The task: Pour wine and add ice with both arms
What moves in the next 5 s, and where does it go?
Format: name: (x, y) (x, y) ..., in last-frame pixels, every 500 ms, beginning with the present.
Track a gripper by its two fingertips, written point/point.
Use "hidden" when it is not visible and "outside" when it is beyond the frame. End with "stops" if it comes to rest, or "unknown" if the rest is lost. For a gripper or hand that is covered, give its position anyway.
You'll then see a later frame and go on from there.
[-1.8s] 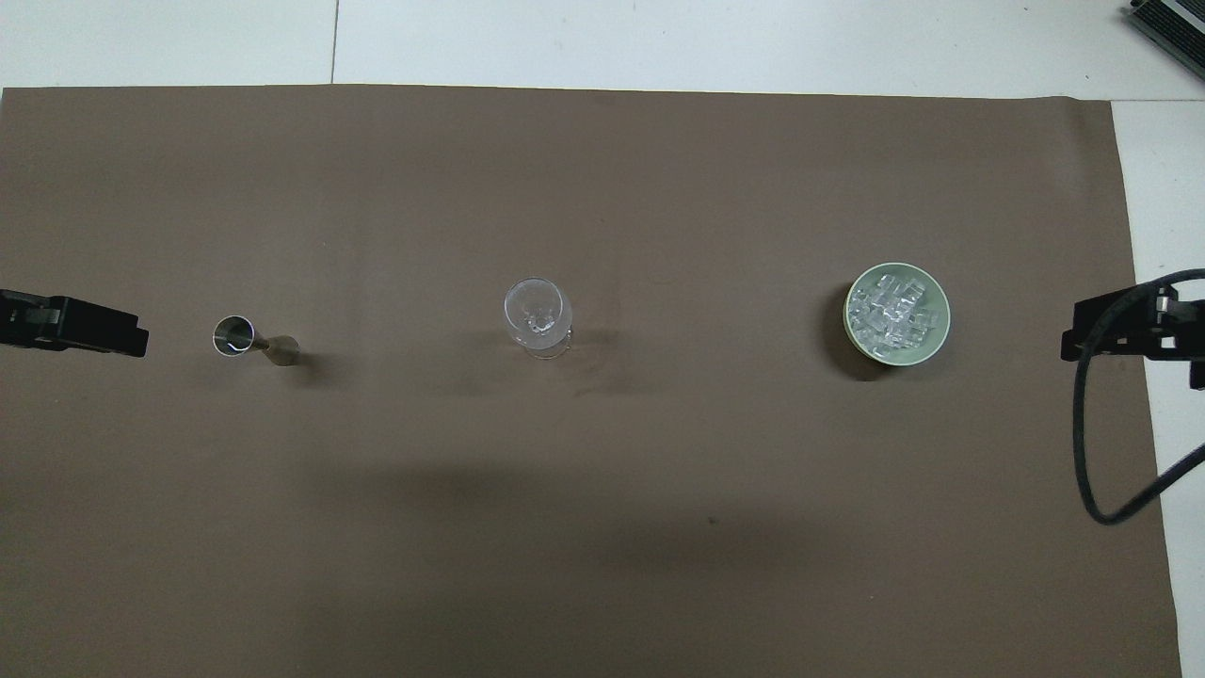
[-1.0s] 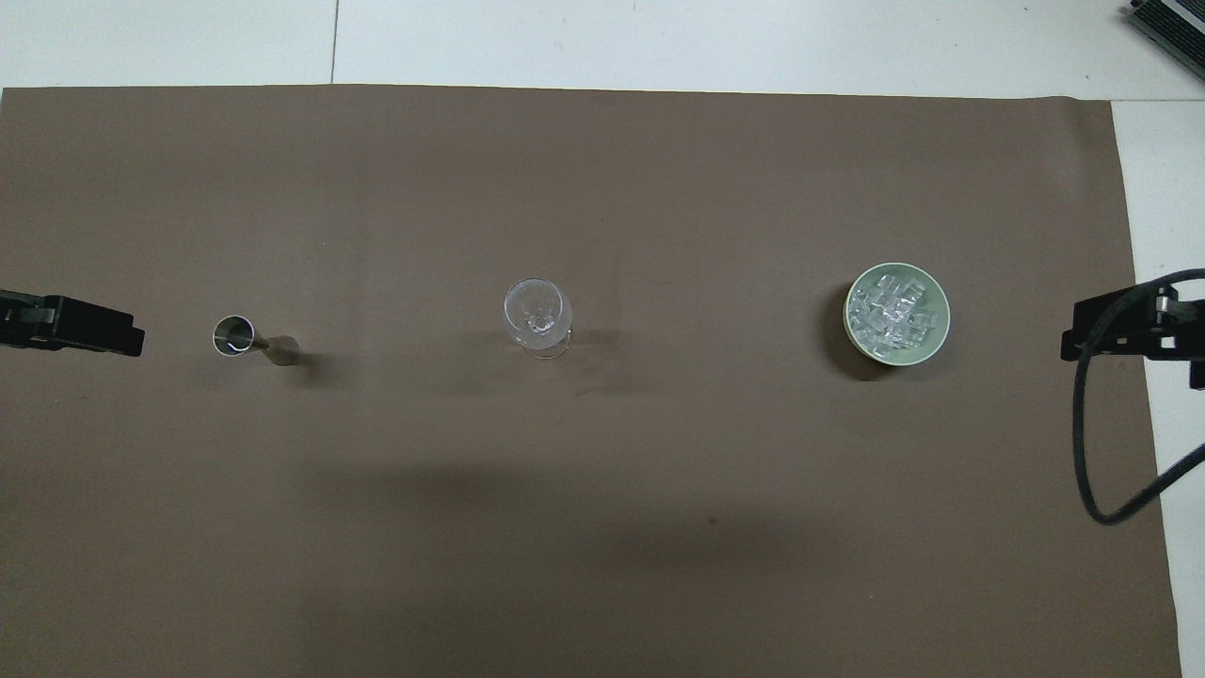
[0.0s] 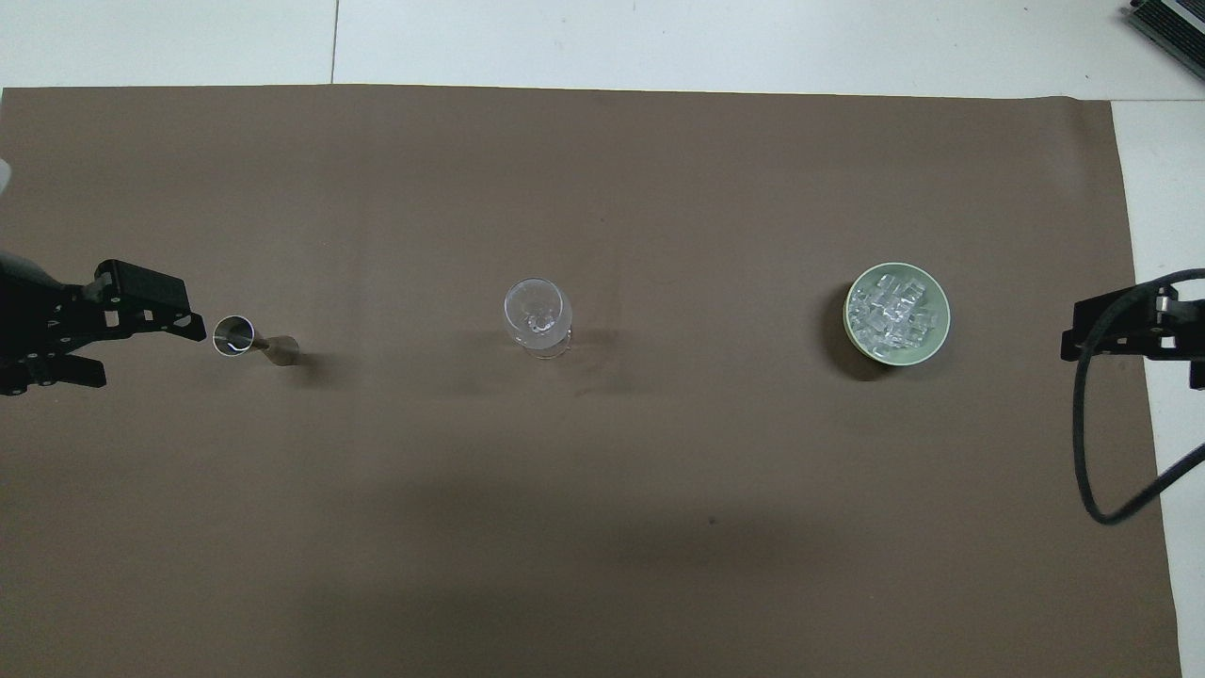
robot's left gripper: (197, 329)/(103, 372) (180, 313)/(112, 389) (162, 311)/(126, 404) (128, 328)/(108, 414) (142, 322)/(129, 400) (185, 317)/(179, 387) (216, 319)/(215, 387) (245, 303)/(249, 371) (253, 304)/(259, 371) (257, 305)/(263, 371) (265, 308)/(271, 368)
robot's right gripper: (1191, 374)/(1070, 347) (1196, 374)/(1076, 347) (1203, 374)/(1084, 346) (1203, 374)/(1084, 346) outside/(1114, 341) outside/(1115, 329) outside/(1107, 323) outside/(1095, 329) stops

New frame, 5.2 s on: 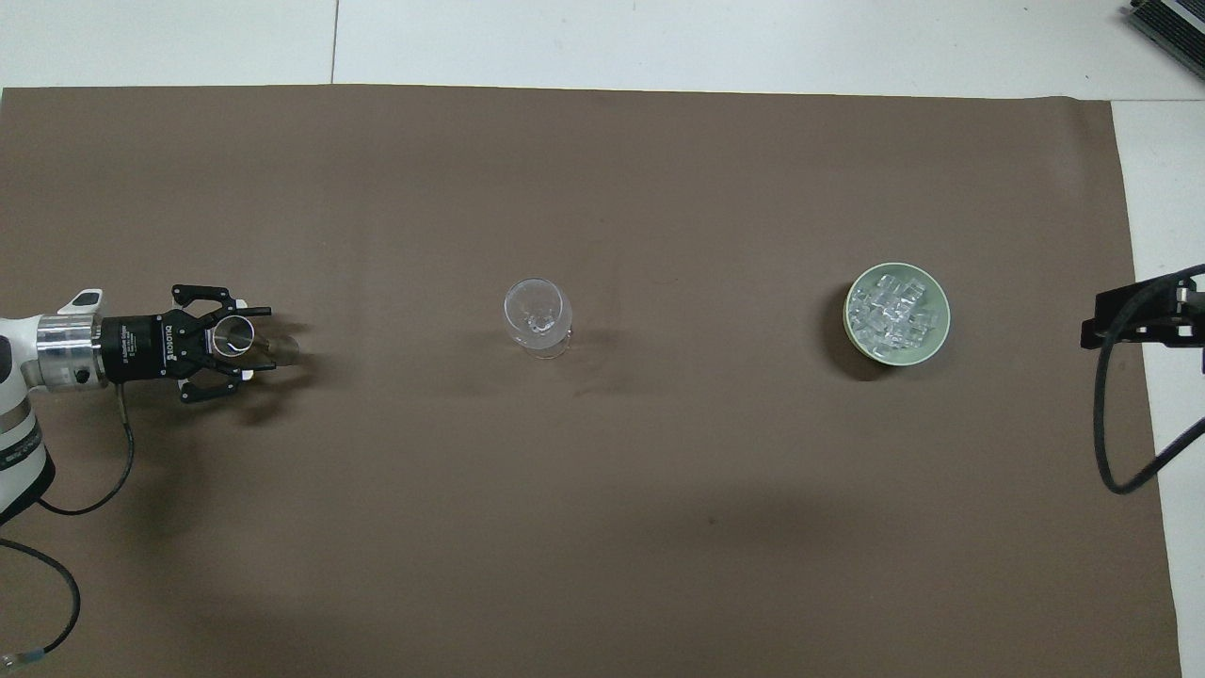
metal jigger: (254, 343) (254, 342) (254, 339) (252, 336) (245, 323) (247, 300) (278, 284) (354, 273) (420, 273) (457, 280) (475, 288)
robot's left gripper: (270, 313)/(275, 363) (270, 315)/(274, 361) (276, 330)/(277, 346) (277, 331)/(278, 346) (268, 320)/(270, 336) (272, 294)/(274, 312) (304, 280)/(306, 298) (377, 271)/(379, 289) (433, 271)/(436, 290) (467, 277)/(470, 295) (482, 286)/(484, 305)

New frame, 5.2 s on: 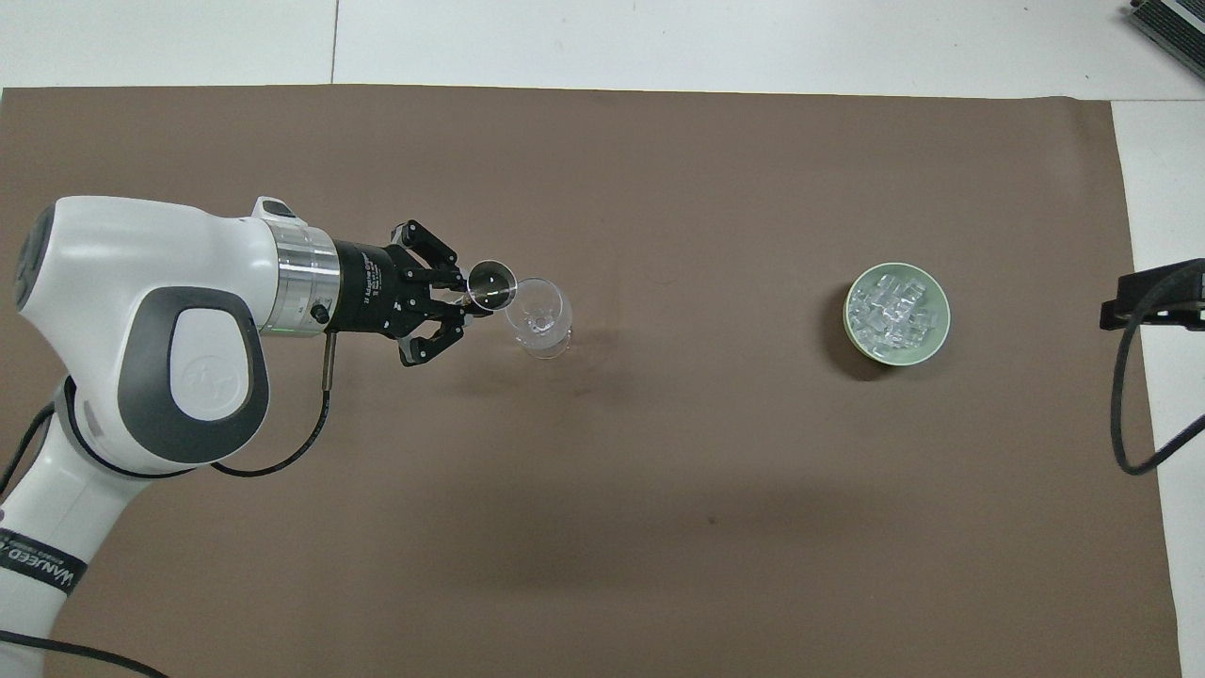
metal jigger: (482, 292) (483, 296) (488, 296) (492, 294) (501, 295) (507, 299) stops
robot's right gripper: outside/(1109, 317) (1203, 339)/(1095, 315) (1196, 341)/(1088, 317) stops

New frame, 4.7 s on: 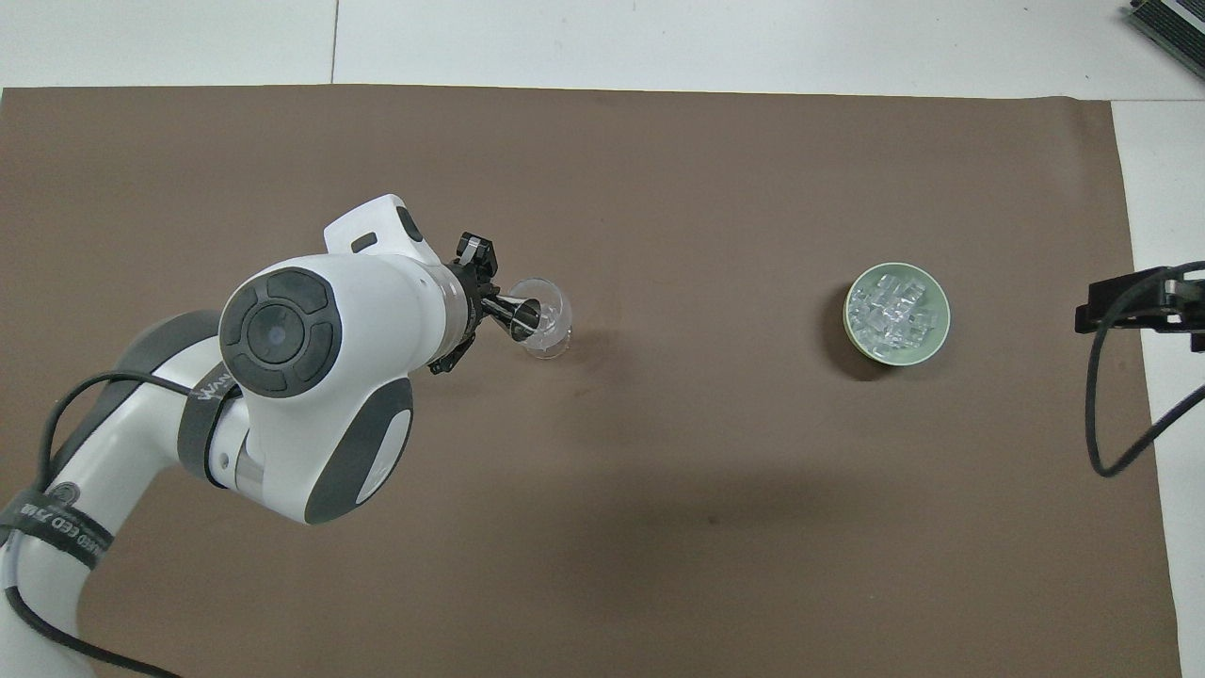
robot's left gripper: (491, 288)/(486, 306) (487, 282)/(482, 299) (485, 278)/(479, 295) (486, 271)/(479, 288) (491, 269)/(483, 285) (496, 269)/(487, 285) (495, 265)/(486, 280) stops

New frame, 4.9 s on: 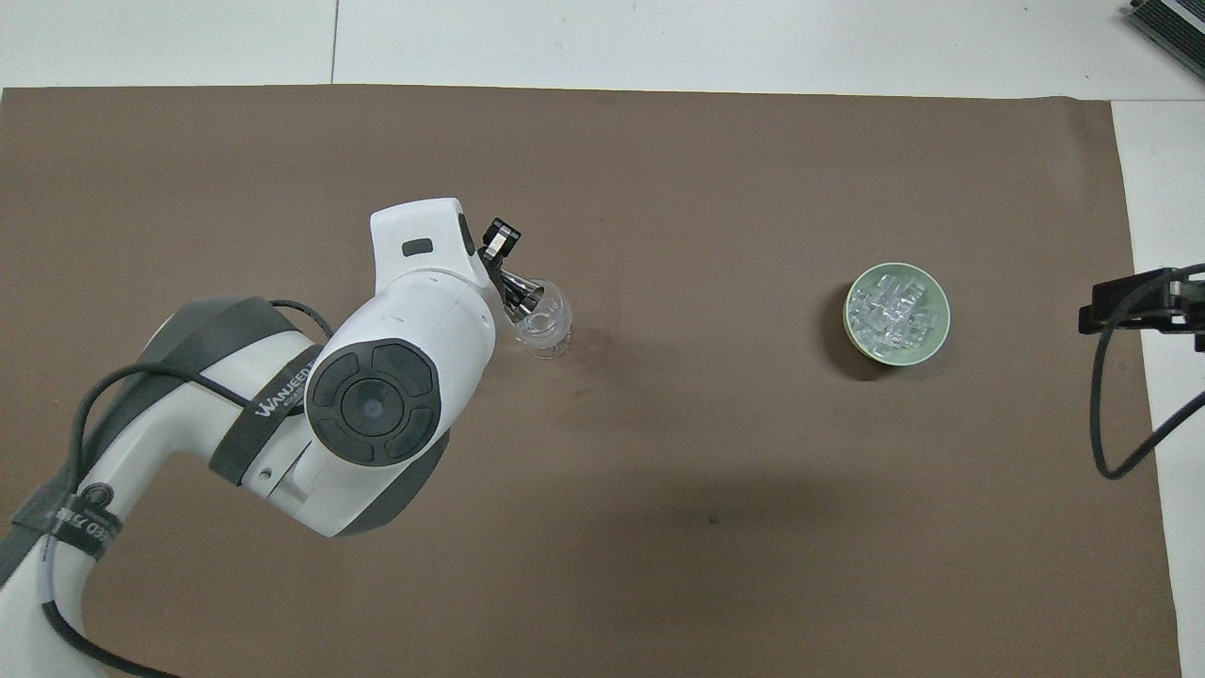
metal jigger: (516, 296) (516, 296) (516, 296) (516, 296) (516, 296) (516, 294) (517, 295) (502, 290) (428, 267) (346, 266) (275, 299)
robot's left gripper: (493, 256)/(484, 271) (495, 257)/(485, 272) (495, 257)/(485, 273) (495, 258)/(485, 273) (495, 257)/(485, 273) (495, 257)/(485, 272) (493, 259)/(484, 275) (497, 278)/(494, 297) (430, 258)/(432, 277) (353, 263)/(355, 282) (290, 297)/(291, 315)
robot's right gripper: (1196, 338)/(1087, 322) (1196, 338)/(1087, 322) (1196, 338)/(1087, 322) (1196, 338)/(1087, 322) (1196, 338)/(1087, 322) (1196, 338)/(1087, 322) (1196, 338)/(1087, 322) (1198, 338)/(1089, 321) (1186, 322)/(1080, 305) (1082, 308)/(994, 294) (997, 301)/(921, 294)

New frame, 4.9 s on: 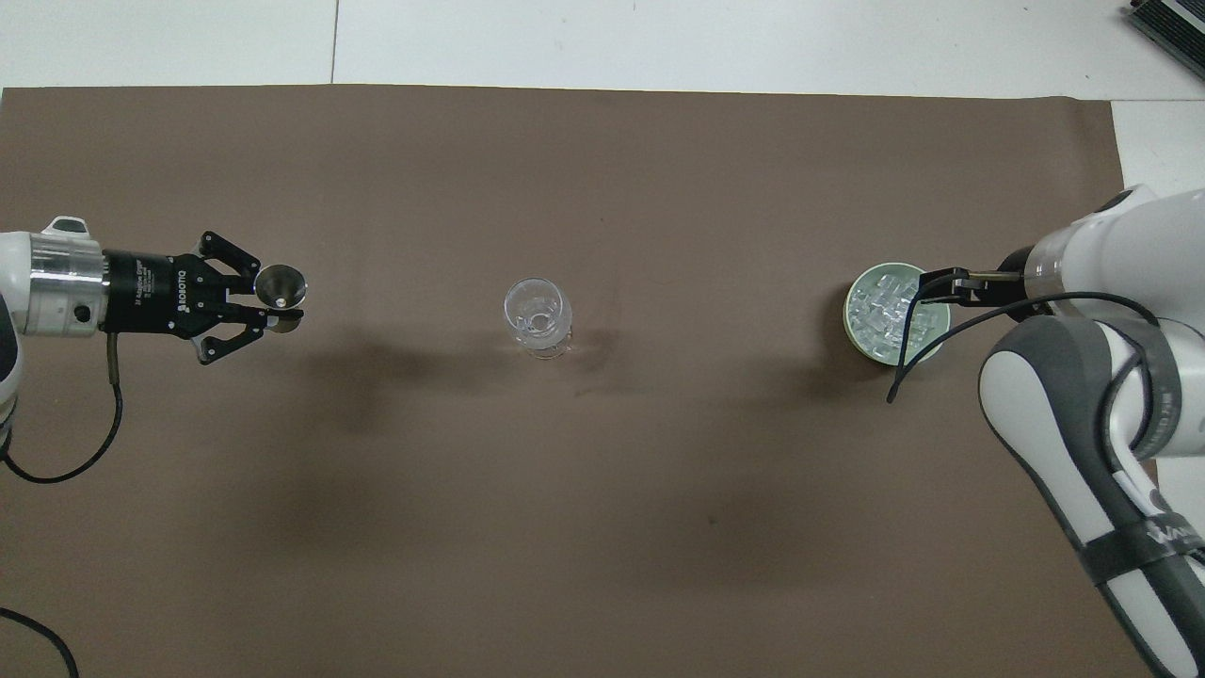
metal jigger: (282, 298) (234, 307) (232, 318) (243, 331) (251, 337) stops
clear ice cube: (881, 313) (881, 313) (881, 313) (881, 313) (882, 309) (906, 293) (928, 271) (893, 262) (745, 262) (608, 288) (539, 320)
robot's left gripper: (299, 294)/(300, 312) (252, 307)/(254, 323) (260, 309)/(262, 324) (267, 323)/(269, 338) (274, 331)/(277, 346) (277, 334)/(280, 349) (259, 317)/(268, 379) (211, 327)/(207, 397) (142, 304)/(123, 377) (122, 259)/(78, 329) (119, 263)/(36, 308)
robot's right gripper: (1003, 302)/(925, 295) (959, 295)/(896, 291) (932, 304)/(881, 302) (913, 306)/(871, 306) (904, 306)/(880, 306) (939, 285)/(913, 283) (961, 264)/(931, 260) (918, 250)/(886, 245) (771, 257)/(740, 252) (652, 263)/(621, 257) (571, 293)/(541, 288)

